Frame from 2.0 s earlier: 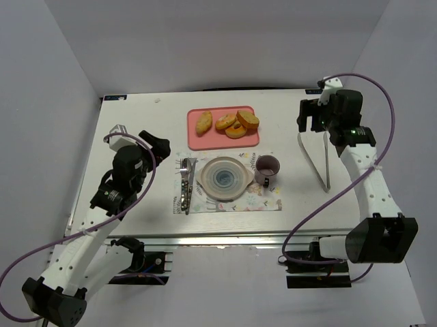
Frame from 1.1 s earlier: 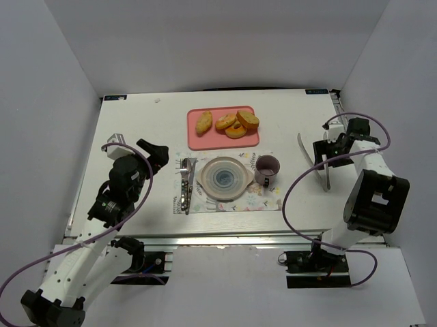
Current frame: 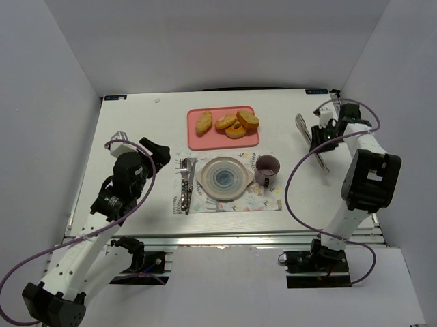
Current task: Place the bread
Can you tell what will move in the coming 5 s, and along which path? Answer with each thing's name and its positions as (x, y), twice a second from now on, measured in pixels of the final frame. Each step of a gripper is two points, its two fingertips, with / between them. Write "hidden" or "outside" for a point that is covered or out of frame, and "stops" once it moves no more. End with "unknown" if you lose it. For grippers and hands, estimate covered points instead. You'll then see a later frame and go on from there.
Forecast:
metal tongs: (311, 141) (260, 121) (234, 126) (229, 129) (226, 135) (226, 131) (239, 151) (245, 173) (243, 166) (268, 132) (268, 125)
oblong bread roll: (203, 123) (203, 123) (203, 123) (203, 123) (202, 124) (203, 123) (213, 147) (221, 169) stops
robot's left gripper: (150, 159)/(167, 147) (147, 161)/(163, 148) (146, 162)/(162, 148) (146, 162)/(161, 148) (146, 162)/(161, 148) stops
robot's right gripper: (310, 151)/(314, 150) (254, 126)/(259, 120) (234, 134)/(237, 126) (229, 131)/(230, 121) (228, 135)/(229, 124) (227, 129)/(227, 128) (245, 153)/(245, 150) (253, 180)/(254, 171) (252, 172)/(254, 161) (270, 137)/(274, 129) (269, 130)/(273, 123)

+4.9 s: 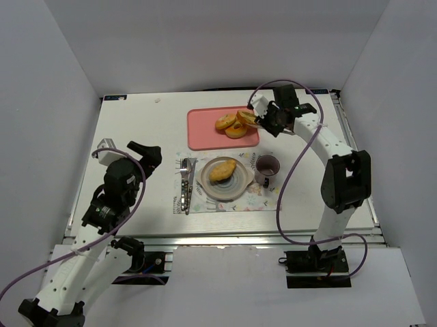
metal tongs: (268, 125) (269, 124) (271, 127) (264, 161) (258, 179) (254, 162) (251, 136) (247, 128) (246, 126) (245, 120) (251, 157)
bread slice: (248, 119) (246, 113) (243, 115) (231, 152) (227, 174) (228, 180) stops
pale-topped bagel: (225, 121) (225, 121) (225, 121) (225, 121) (225, 121) (225, 121) (225, 121) (225, 123) (225, 122) (221, 115) (225, 153)
robot's right gripper: (269, 131)/(274, 123) (272, 131)/(274, 129) (274, 123)/(276, 120) (266, 173)/(267, 170) (262, 188)/(265, 181) (259, 172)/(261, 164) (254, 142)/(256, 134) (250, 131)/(251, 121) (247, 127)/(247, 118) (246, 121)/(246, 117) (259, 166)/(260, 161)

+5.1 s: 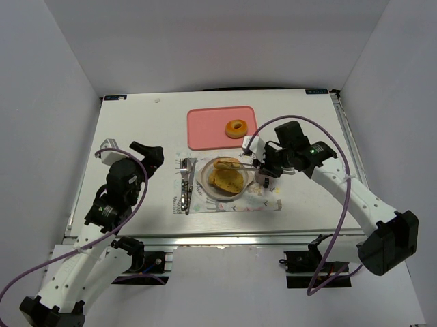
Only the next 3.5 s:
metal tongs: (253, 168) (251, 174) (251, 182) (258, 168) (277, 146) (310, 140) (309, 149) (308, 157)
pale-topped bagel: (227, 164) (223, 170) (223, 173) stops
robot's right gripper: (259, 172)/(260, 167) (257, 185)/(258, 176) (258, 191)/(259, 181) (257, 183)/(258, 174) (283, 142)/(288, 137) (308, 151)/(316, 150) (303, 162)/(315, 162) (311, 137)/(332, 133)

